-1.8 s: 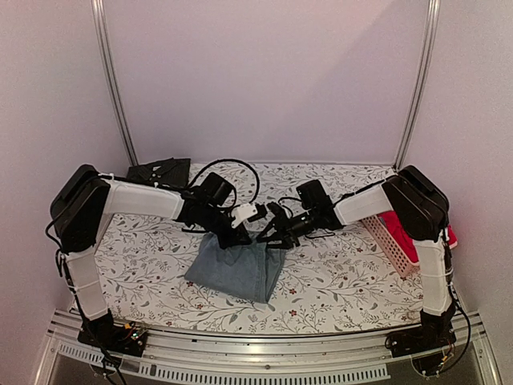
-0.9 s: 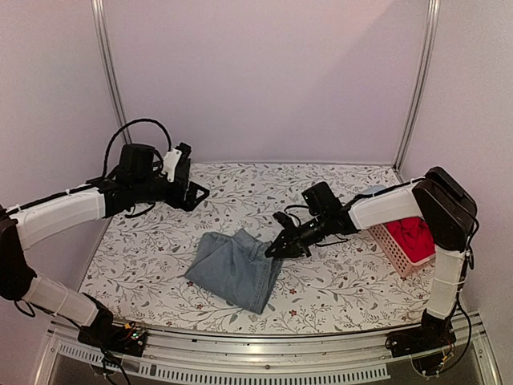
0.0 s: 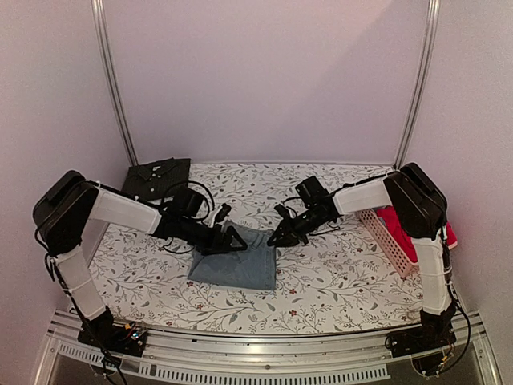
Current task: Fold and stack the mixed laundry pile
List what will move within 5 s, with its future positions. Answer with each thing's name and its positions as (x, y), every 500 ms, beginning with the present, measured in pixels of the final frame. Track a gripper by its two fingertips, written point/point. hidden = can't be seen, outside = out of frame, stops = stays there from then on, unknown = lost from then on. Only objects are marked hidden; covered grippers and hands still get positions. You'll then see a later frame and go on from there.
folded blue denim garment: (236, 258) (234, 254) (234, 254) (234, 251) (237, 218) (228, 190) (203, 167) (180, 158) (160, 169) (161, 170) (158, 153)
left gripper: (247, 246)/(240, 250) (205, 216)/(187, 225) (208, 249)/(190, 262) (218, 247)/(200, 253) (222, 211)/(214, 215) (215, 180)/(212, 184) (194, 158)/(191, 162) (171, 150)/(167, 155) (145, 166)/(142, 170) (145, 169)/(141, 173) (145, 145)/(142, 149)
right gripper: (268, 243)/(273, 246) (268, 233)/(279, 240) (257, 248)/(266, 253) (254, 257)/(263, 263) (277, 240)/(287, 247) (291, 234)/(301, 242) (291, 235)/(300, 242) (289, 235)/(299, 242) (289, 234)/(299, 242) (287, 231)/(297, 239) (286, 229)/(295, 236)

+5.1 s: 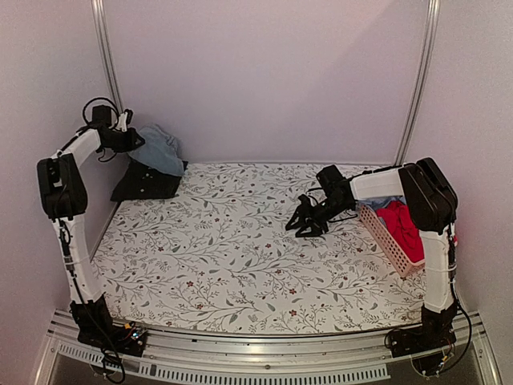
folded blue denim garment: (157, 150) (149, 172) (149, 172) (148, 174) (158, 183) (168, 188) (168, 188) (169, 187) (174, 184) stops
folded black shirt: (149, 180) (150, 181) (150, 181) (150, 182) (160, 190) (169, 194) (169, 194) (170, 194) (176, 195) stops
left gripper: (145, 141)/(142, 145) (144, 172)/(140, 176) (149, 143)/(149, 153) (160, 170)/(159, 177) (169, 176)/(159, 184) (173, 173)/(154, 185) (164, 170)/(146, 186) (156, 167)/(139, 186) (156, 166)/(147, 173) (150, 161)/(145, 167) (185, 180)/(182, 186)
right gripper: (285, 229)/(295, 236) (285, 229)/(295, 236) (285, 229)/(295, 236) (286, 230)/(296, 238) (289, 233)/(300, 241) (291, 234)/(302, 242) (291, 234)/(302, 242) (292, 234)/(302, 242) stops

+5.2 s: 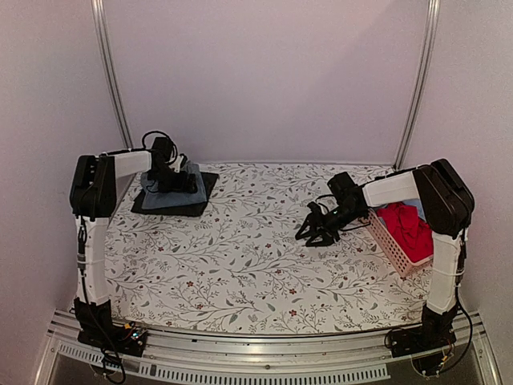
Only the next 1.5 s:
folded blue denim garment: (173, 186) (153, 181) (148, 178) (148, 177)
folded black shirt: (176, 195) (156, 186) (150, 184) (150, 184)
left gripper: (197, 187)/(195, 192) (178, 174)/(177, 181) (170, 140)/(167, 148) (183, 135)/(173, 144)
right gripper: (295, 237)/(305, 245) (297, 235)/(308, 243) (302, 198)/(315, 205) (313, 153)/(329, 160)

